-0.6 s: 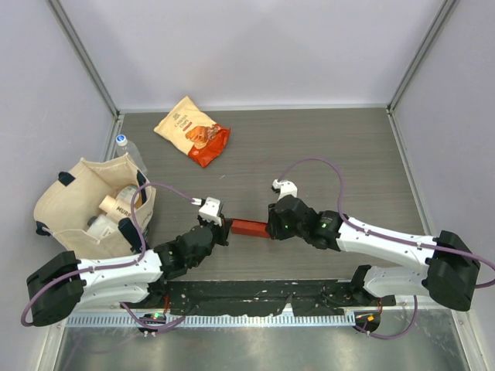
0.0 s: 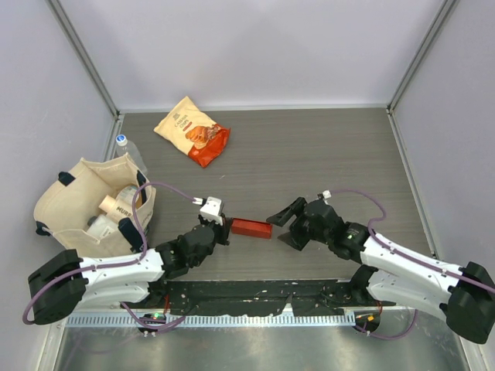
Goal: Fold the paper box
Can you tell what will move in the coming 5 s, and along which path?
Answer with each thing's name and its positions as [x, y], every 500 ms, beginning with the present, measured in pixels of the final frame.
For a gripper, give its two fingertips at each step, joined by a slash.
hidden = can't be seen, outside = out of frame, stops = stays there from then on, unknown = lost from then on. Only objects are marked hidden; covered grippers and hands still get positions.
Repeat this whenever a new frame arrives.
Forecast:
robot's left gripper: [232, 219]/[232, 219] [232, 220]/[232, 220] [233, 221]/[233, 221] [230, 223]/[237, 226] [221, 224]/[241, 225] [223, 222]/[238, 214] [227, 220]/[236, 214] [230, 220]/[233, 217] [228, 225]/[233, 223] [228, 232]/[238, 230] [229, 231]/[240, 228]
robot's right gripper: [268, 220]/[279, 236] [262, 218]/[265, 233] [263, 221]/[264, 231] [263, 221]/[264, 229] [263, 220]/[263, 227] [264, 221]/[264, 226] [264, 221]/[264, 226] [264, 223]/[264, 226] [266, 223]/[267, 225] stops

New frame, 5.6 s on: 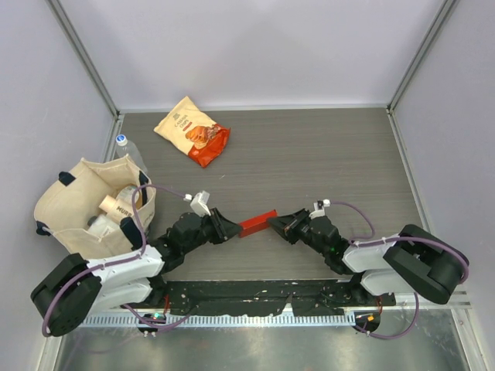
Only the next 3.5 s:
red paper box: [258, 223] [261, 220] [267, 218] [281, 215] [313, 222] [339, 238] [349, 253] [345, 250]
robot's left gripper: [239, 229]/[241, 229] [236, 244]/[243, 243] [234, 222]/[251, 216] [253, 221]/[262, 217] [300, 223]/[306, 221] [326, 238]/[331, 237] [328, 250]/[340, 246] [314, 240]/[332, 238]
robot's right gripper: [269, 221]/[269, 221] [288, 237]/[294, 243] [283, 211]/[300, 214] [281, 213]/[294, 215] [331, 209]/[341, 217] [355, 242]/[367, 253] [354, 241]/[373, 258] [355, 219]/[373, 237]

